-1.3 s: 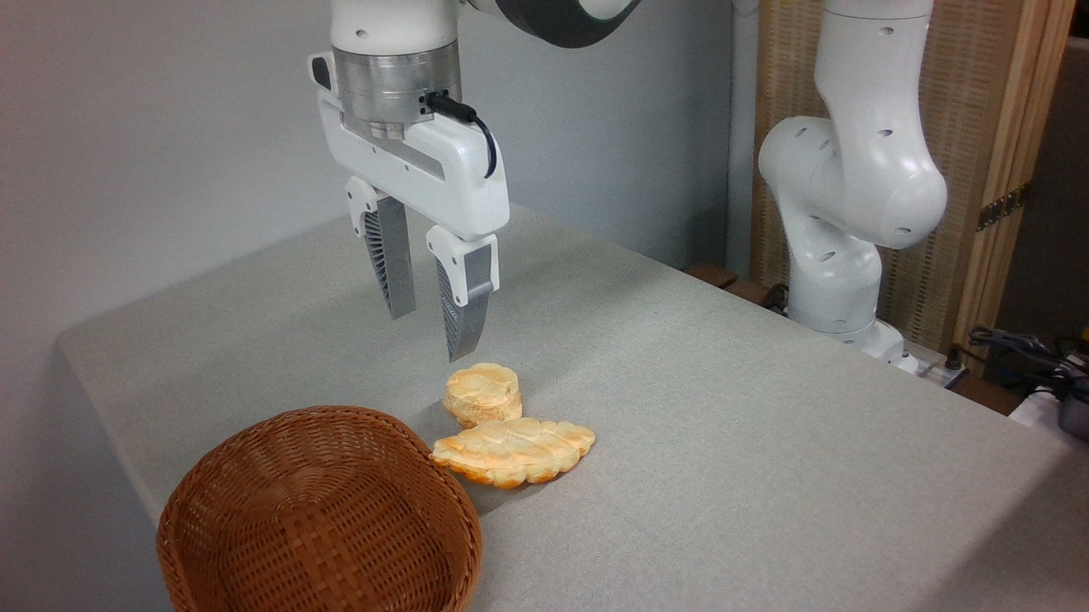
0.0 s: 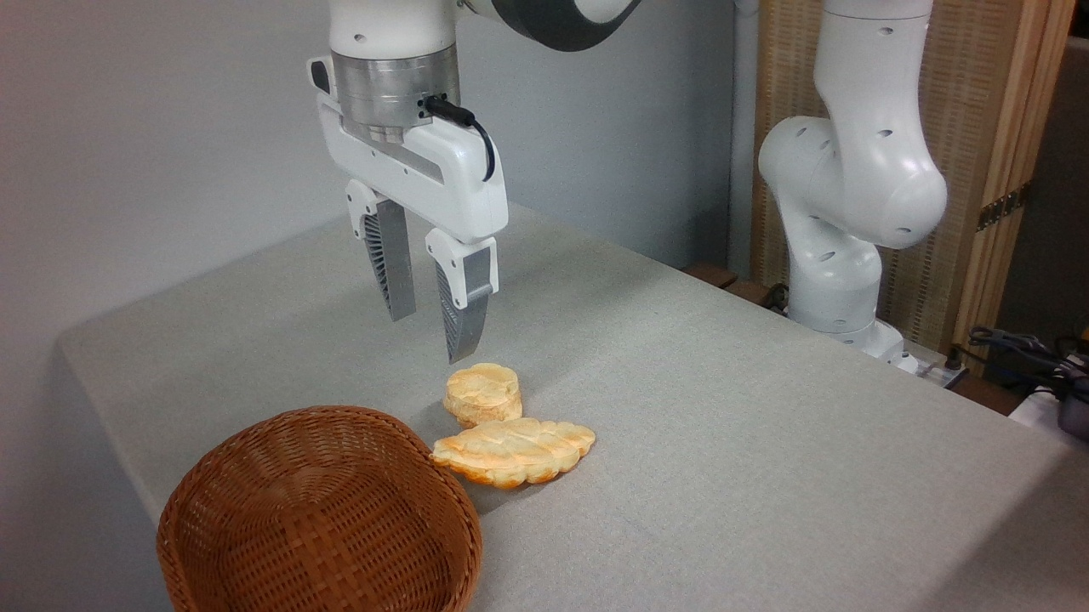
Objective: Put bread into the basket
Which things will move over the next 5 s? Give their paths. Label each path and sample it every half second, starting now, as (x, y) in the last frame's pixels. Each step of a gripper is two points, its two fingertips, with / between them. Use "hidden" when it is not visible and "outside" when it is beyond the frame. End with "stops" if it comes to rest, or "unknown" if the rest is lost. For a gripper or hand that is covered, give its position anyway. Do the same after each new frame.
round bread roll: (483, 396) (483, 396) (483, 396) (483, 396) (483, 398) (482, 398) (478, 396) (414, 374) (330, 357) (288, 453) (254, 558)
robot gripper: (403, 316)/(461, 359) (429, 332)/(482, 373) (454, 347)/(502, 388) (459, 362)/(499, 403) (466, 381)/(500, 415) (468, 382)/(495, 409) (466, 380)/(486, 402) (405, 357)/(424, 376) (323, 339)/(344, 359) (314, 347)/(346, 380) (323, 337)/(371, 386)

